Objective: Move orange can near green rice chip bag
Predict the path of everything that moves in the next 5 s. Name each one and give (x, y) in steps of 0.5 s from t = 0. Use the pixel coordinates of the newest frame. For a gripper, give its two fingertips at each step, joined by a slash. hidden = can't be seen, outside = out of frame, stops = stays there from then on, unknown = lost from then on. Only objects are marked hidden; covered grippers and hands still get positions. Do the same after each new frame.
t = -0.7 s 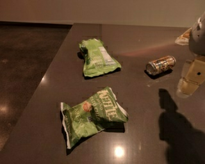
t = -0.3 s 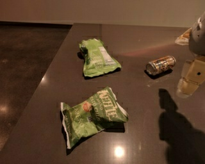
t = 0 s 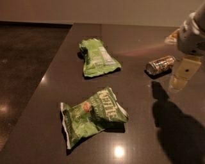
orange can: (161, 65) (161, 65) (161, 65) (161, 65) (161, 65) (160, 65) (153, 63) (144, 61) (136, 61) (134, 61) (135, 63)
robot gripper: (174, 91)/(166, 42) (169, 84)/(157, 41) (169, 81)/(154, 41) (171, 79)/(153, 43) (167, 78)/(152, 50) (161, 73)/(153, 56) (152, 69)/(148, 56) (142, 68)/(139, 55) (134, 68)/(131, 55) (133, 69)/(129, 53) (135, 74)/(129, 49)

